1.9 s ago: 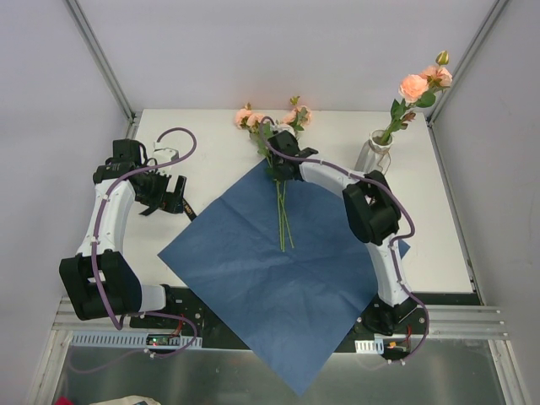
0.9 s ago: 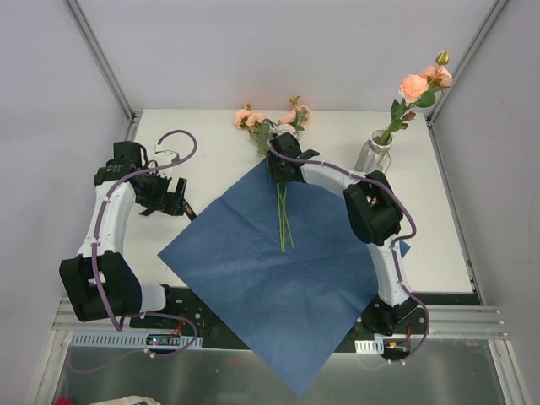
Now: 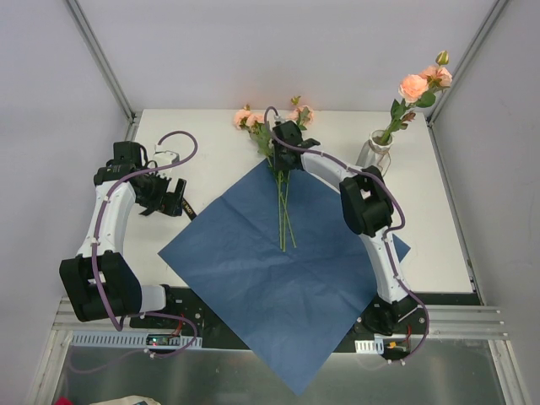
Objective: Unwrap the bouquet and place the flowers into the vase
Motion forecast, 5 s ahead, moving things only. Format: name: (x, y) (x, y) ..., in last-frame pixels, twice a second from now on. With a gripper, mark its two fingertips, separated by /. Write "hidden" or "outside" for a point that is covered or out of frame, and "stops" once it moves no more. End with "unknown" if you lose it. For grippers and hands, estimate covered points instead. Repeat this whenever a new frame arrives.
pale pink rose stem: (282, 169) (283, 155) (308, 69) (405, 47) (424, 54) (405, 77) (387, 99) (372, 119) stops
robot's right gripper: (278, 167)/(282, 166) (278, 154)/(278, 154) (299, 78)/(300, 77) (409, 40)/(410, 40) (421, 40)/(421, 40) (396, 64)/(406, 64) (349, 102)/(372, 98) (307, 146)/(328, 140) (282, 163)/(305, 156) (282, 171)/(297, 168) (275, 174)/(288, 172)

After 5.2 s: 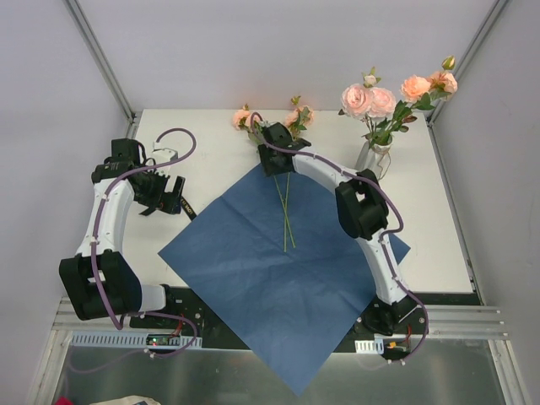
peach rose stem: (267, 159) (267, 159) (265, 159) (273, 97) (352, 49) (432, 45) (438, 58) (416, 71) (408, 84) (413, 86) (413, 86)
robot's right gripper: (268, 173)/(280, 170) (272, 177)/(276, 176) (272, 175)/(273, 175) (258, 114)/(258, 114) (334, 61)/(335, 61) (454, 31)/(455, 31) (442, 48)/(442, 48) (407, 72)/(423, 73) (355, 109)/(390, 105) (266, 153)/(297, 139) (267, 172)/(294, 165)

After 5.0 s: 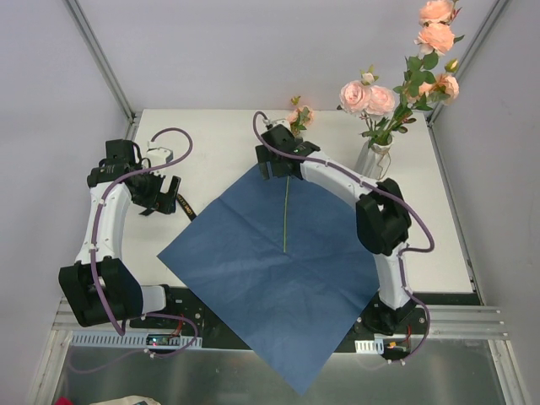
peach rose stem with bud: (292, 158) (292, 158) (292, 158) (292, 158) (292, 158) (293, 160) (288, 158) (288, 117) (339, 42) (427, 43) (439, 51)
robot's right gripper: (269, 173)/(295, 167) (273, 176)/(293, 174) (280, 178)/(297, 177) (282, 175)/(295, 175) (288, 176)/(293, 176) (292, 176)/(292, 176) (288, 166)/(289, 166) (281, 165)/(281, 165) (351, 33)/(352, 33) (437, 34)/(438, 34) (437, 50)/(438, 50)

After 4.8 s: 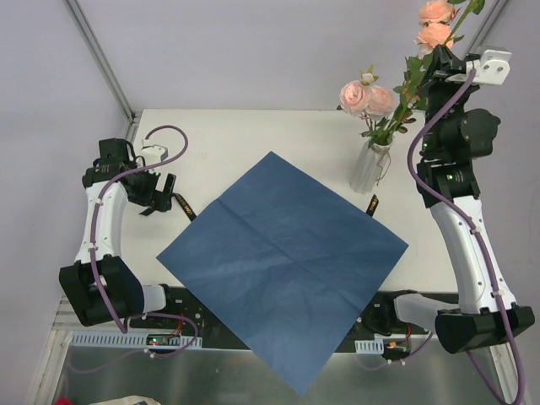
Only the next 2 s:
peach rose stem with bud: (440, 49) (436, 55) (431, 63) (427, 80) (431, 94)
robot's right gripper: (442, 44)/(442, 44) (436, 53)/(436, 53) (426, 57)/(426, 57) (388, 82)/(428, 83) (355, 139)/(391, 134)

